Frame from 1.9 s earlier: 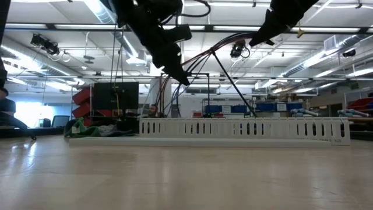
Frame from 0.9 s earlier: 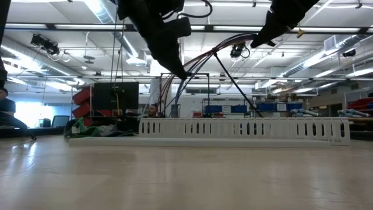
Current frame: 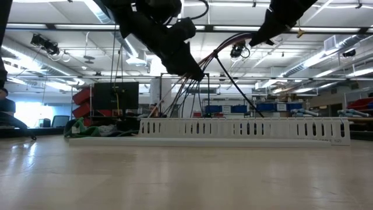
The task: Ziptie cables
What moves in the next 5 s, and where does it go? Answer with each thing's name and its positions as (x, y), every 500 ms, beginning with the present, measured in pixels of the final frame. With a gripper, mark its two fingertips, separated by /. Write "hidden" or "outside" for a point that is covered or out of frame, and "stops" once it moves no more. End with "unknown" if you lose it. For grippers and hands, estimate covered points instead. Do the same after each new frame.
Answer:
multicolored cable bundle: (198, 71) (199, 72) (199, 72) (190, 70) (179, 63) (163, 63) (146, 65) (156, 85) (158, 98) (157, 104) (157, 106)
black zip tie: (236, 86) (236, 86) (235, 86) (237, 88) (227, 79) (207, 78) (184, 81) (203, 93) (205, 105) (202, 112) (201, 113)
robot's left gripper: (201, 80)/(203, 77) (205, 91)/(209, 88) (207, 90)/(207, 90) (192, 88)/(192, 88) (182, 62)/(182, 62) (165, 55)/(165, 55) (145, 66)/(145, 66) (158, 86)/(158, 86) (166, 106)/(166, 106) (161, 107)/(161, 107) (161, 108)/(161, 108)
robot's right gripper: (250, 44)/(250, 44) (249, 43)/(249, 43) (248, 44)/(248, 44) (256, 50)/(256, 50) (252, 44)/(252, 44) (223, 42)/(223, 42) (209, 56)/(209, 56) (233, 74)/(233, 74) (251, 90)/(251, 90) (246, 114)/(245, 114) (245, 114)/(245, 114)

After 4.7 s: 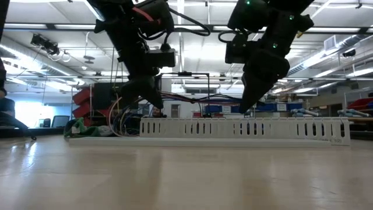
multicolored cable bundle: (157, 106) (157, 106) (154, 105) (152, 104) (148, 103) (148, 108) (149, 111) (149, 112) (150, 112) (154, 115) (158, 118)
black zip tie: (201, 113) (201, 113) (198, 112) (195, 111) (189, 111) (188, 116) (187, 119) (185, 120) (188, 120) (193, 123) (198, 125)
robot's left gripper: (161, 108)/(161, 108) (161, 108)/(161, 108) (160, 108)/(160, 108) (157, 107)/(157, 107) (149, 109)/(149, 109) (148, 112)/(148, 112) (148, 114)/(148, 115) (144, 114)/(142, 118) (144, 113)/(142, 117) (133, 118)/(129, 122) (122, 116)/(119, 120)
robot's right gripper: (245, 114)/(245, 114) (245, 114)/(245, 114) (243, 114)/(243, 114) (233, 109)/(233, 109) (219, 102)/(219, 102) (220, 122)/(220, 122) (219, 123)/(219, 123) (221, 124)/(221, 124) (226, 122)/(226, 122) (232, 124)/(232, 124) (235, 125)/(235, 125)

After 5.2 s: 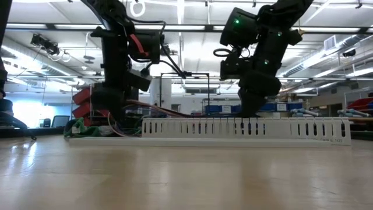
multicolored cable bundle: (159, 118) (165, 120) (167, 121) (169, 125) (169, 126) (169, 126) (169, 127) (169, 127) (170, 127) (172, 127) (173, 127)
black zip tie: (200, 125) (204, 126) (206, 126) (208, 126) (208, 126) (207, 126) (207, 126) (206, 126) (208, 126) (211, 125) (213, 125)
robot's left gripper: (121, 116)/(118, 120) (120, 116)/(118, 120) (116, 116)/(114, 120) (128, 96)/(127, 99) (136, 102)/(136, 104) (147, 91)/(145, 92) (146, 130)/(143, 131) (139, 133)/(137, 137) (139, 123)/(137, 128) (143, 122)/(142, 126) (139, 129)/(138, 133)
robot's right gripper: (238, 126)/(238, 126) (246, 129)/(246, 128) (248, 129)/(248, 129) (254, 131)/(254, 130) (255, 131)/(255, 131) (254, 131)/(254, 131) (252, 130)/(252, 130) (250, 130)/(250, 130) (254, 131)/(254, 131) (260, 132)/(260, 132) (268, 131)/(268, 131)

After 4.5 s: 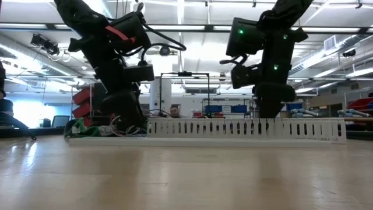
robot's left gripper: (143, 122)/(142, 126) (139, 129)/(138, 133) (113, 133)/(111, 137) (117, 101)/(117, 103) (154, 96)/(153, 95) (174, 113)/(174, 112) (170, 126)/(169, 125) (160, 127)/(159, 125) (165, 115)/(163, 114) (166, 116)/(164, 114) (165, 122)/(162, 120)
robot's right gripper: (261, 132)/(260, 132) (267, 131)/(267, 131) stops

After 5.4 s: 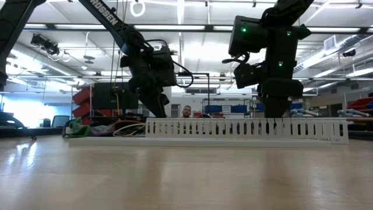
black zip tie: (216, 125) (216, 125) (216, 125) (216, 125) (216, 125) (216, 125) (216, 125) (216, 125) (217, 121) (217, 117) (218, 117)
robot's left gripper: (164, 122)/(162, 120) (164, 120)/(164, 120) (169, 122)/(168, 122) (165, 123)/(163, 125) (166, 130)/(163, 130) (162, 120)/(160, 119) (171, 118)/(170, 119) (162, 126)/(160, 126) (163, 123)/(162, 123) (159, 120)/(158, 120) (158, 114)/(158, 114)

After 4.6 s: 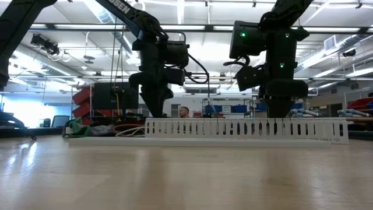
multicolored cable bundle: (179, 129) (180, 129) (180, 129) (181, 130) (173, 130) (171, 130) (167, 130) stops
black zip tie: (217, 117) (218, 117) (218, 118) (219, 118) (212, 120) (209, 123) (206, 125) stops
white slotted cable duct: (247, 131) (247, 131) (247, 131) (247, 131) (242, 131) (239, 131) (237, 131) stops
robot's left gripper: (158, 120)/(157, 120) (157, 113)/(157, 113) (151, 116)/(151, 116) (157, 111)/(157, 111) (153, 117)/(153, 117) (156, 113)/(154, 112) (152, 115)/(150, 114) (148, 118)/(146, 116) (147, 118)/(145, 117) (145, 123)/(143, 122) (148, 128)/(146, 127)
robot's right gripper: (272, 133)/(272, 133) (272, 133)/(271, 133) (275, 133)/(274, 133) (276, 133)/(275, 133) (265, 131)/(264, 131) (260, 130)/(260, 130) (254, 128)/(254, 128) (252, 127)/(252, 127) (250, 126)/(250, 126) (248, 125)/(248, 125) (247, 125)/(247, 125)

